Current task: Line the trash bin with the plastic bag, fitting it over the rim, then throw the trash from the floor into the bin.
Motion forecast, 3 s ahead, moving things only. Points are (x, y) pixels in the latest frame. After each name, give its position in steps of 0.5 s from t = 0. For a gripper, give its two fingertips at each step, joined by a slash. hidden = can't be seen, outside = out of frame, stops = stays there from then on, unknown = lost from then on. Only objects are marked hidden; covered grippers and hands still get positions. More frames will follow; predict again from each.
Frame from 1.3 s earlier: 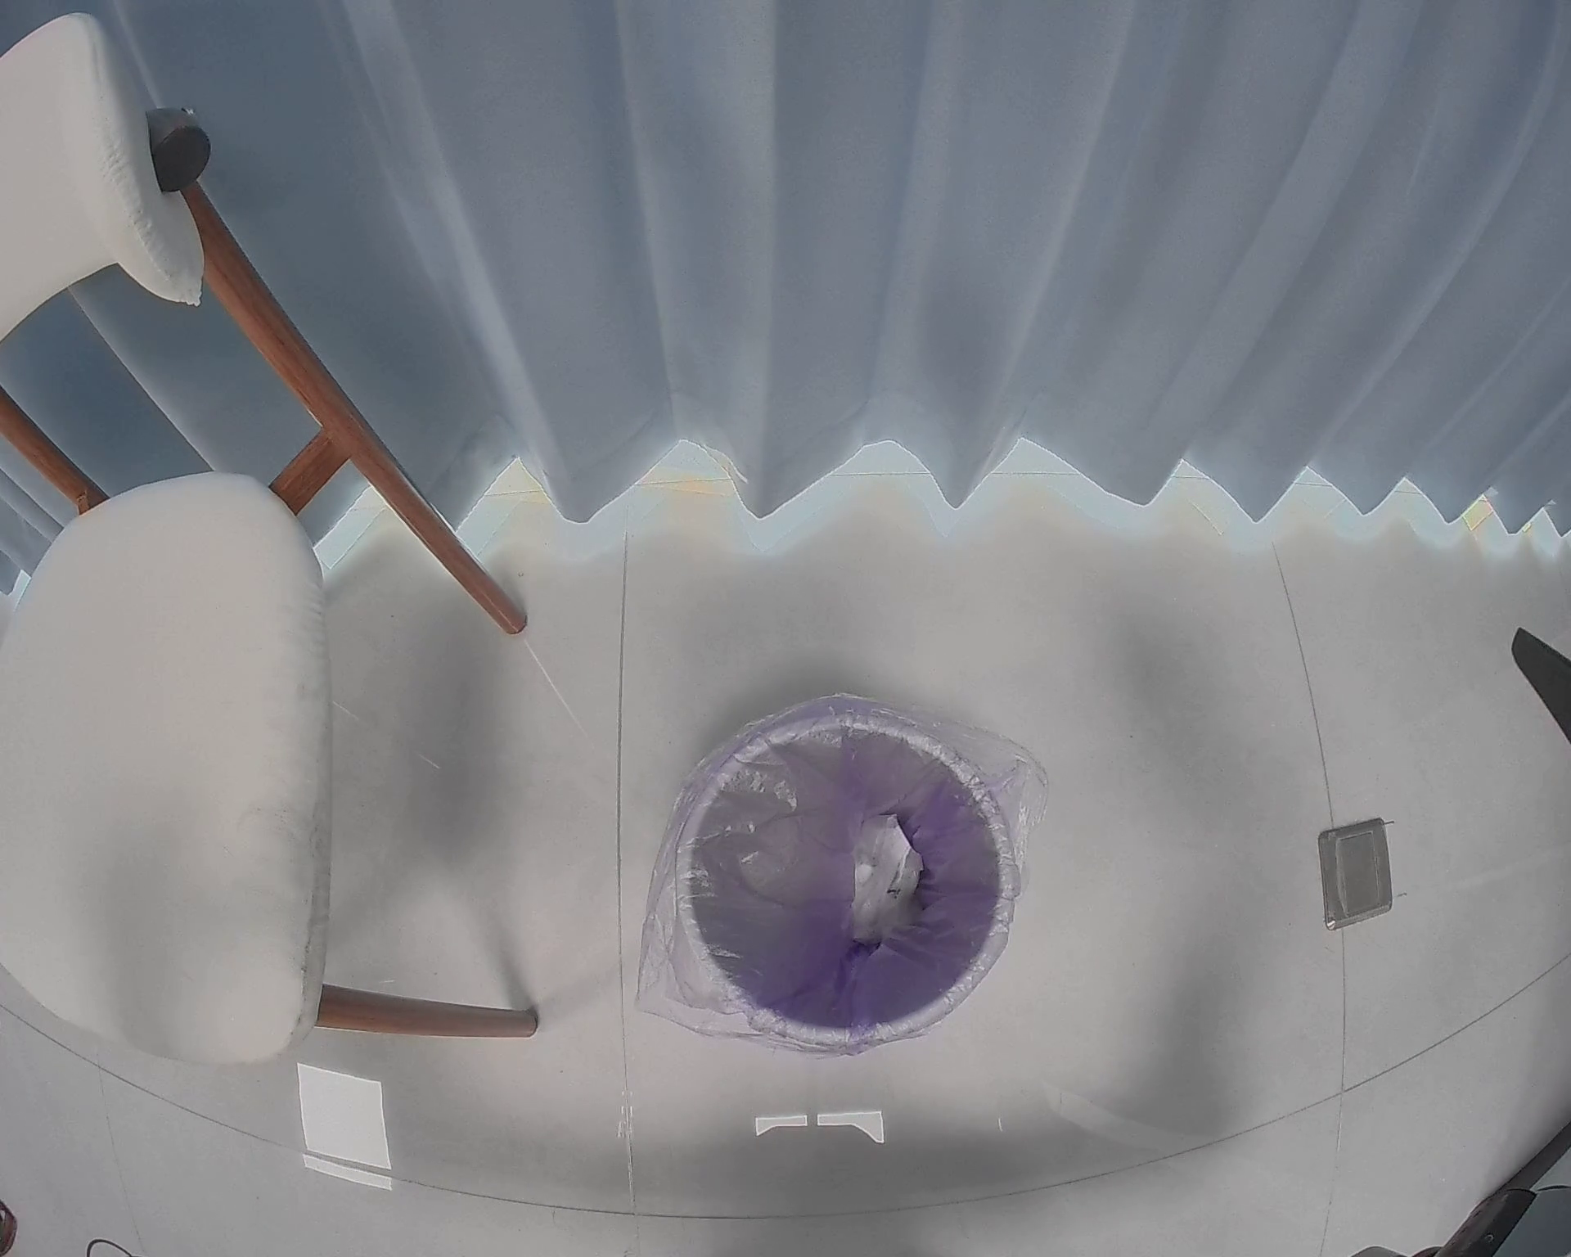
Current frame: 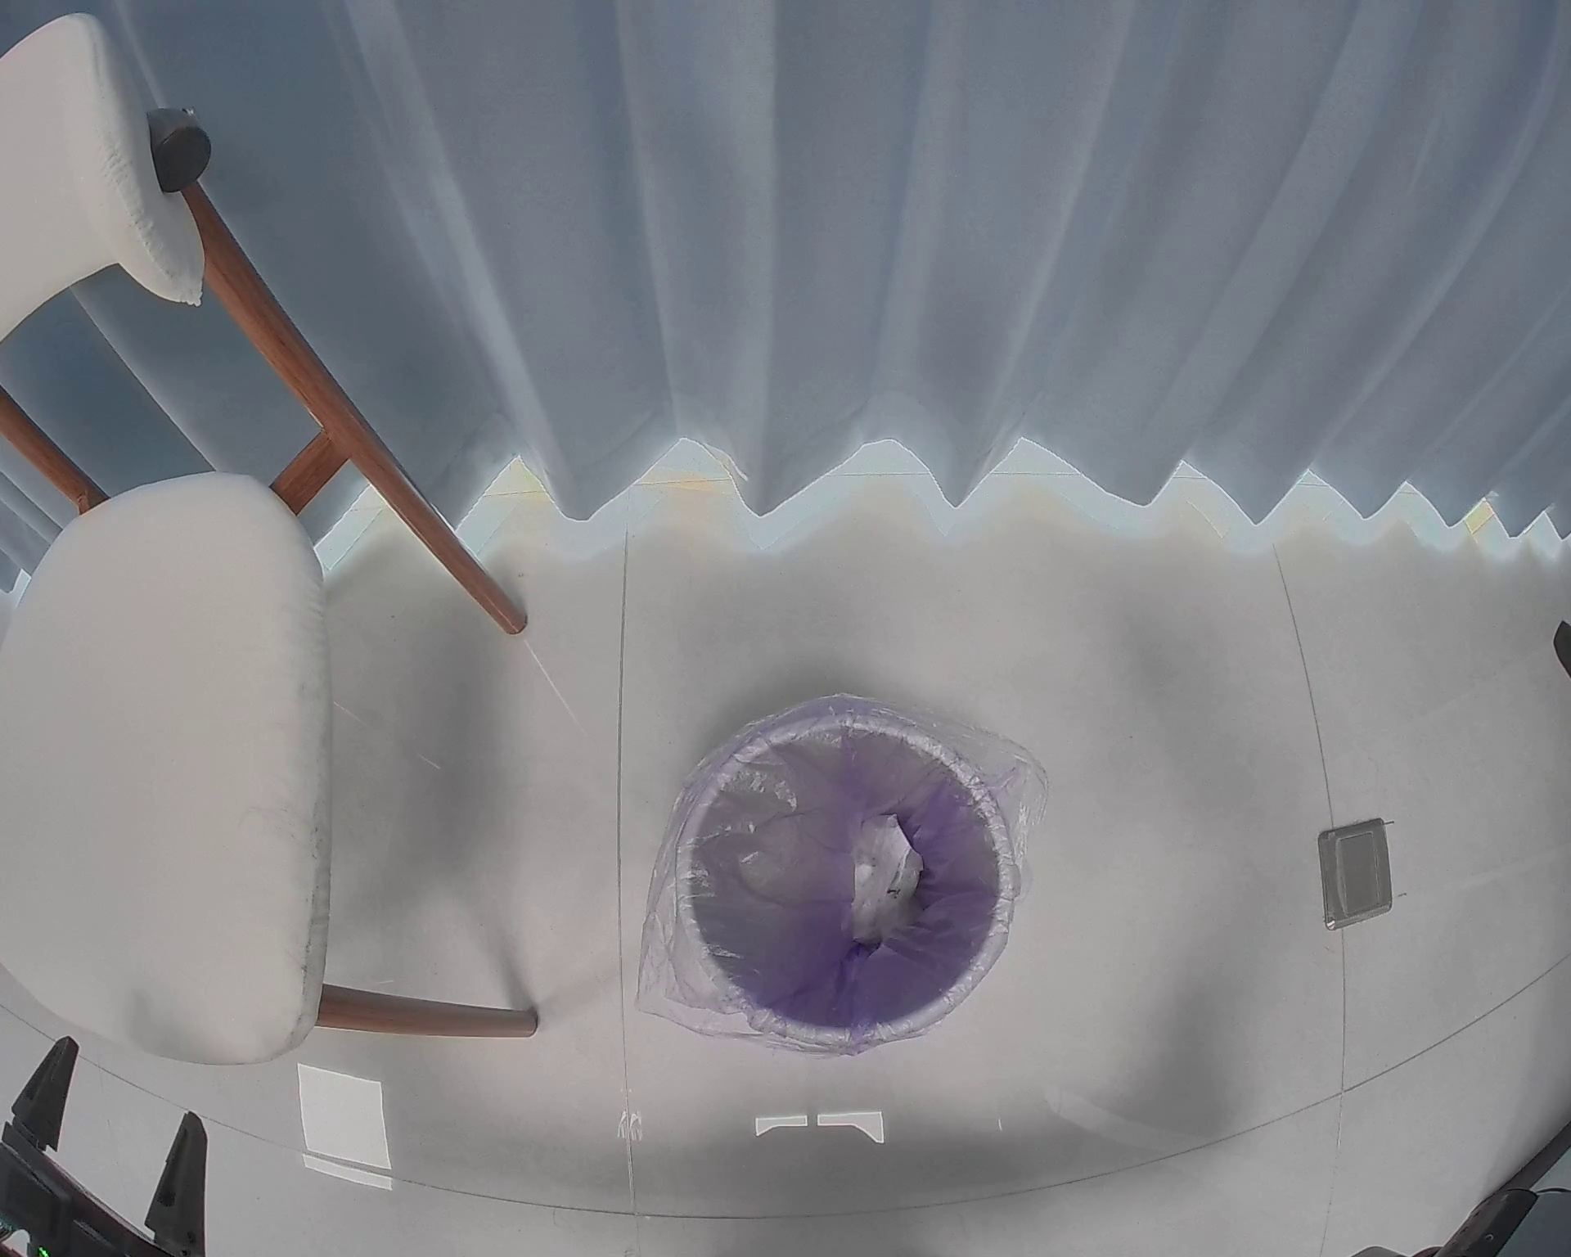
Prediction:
robot's right gripper: (1567, 641)/outside (1523, 798)/outside (1478, 957)/outside (1428, 1070)/(1535, 979) (1421, 1090)/(1509, 1019) (1468, 1047)/(1554, 1009) (1461, 1061)/(1547, 1005)

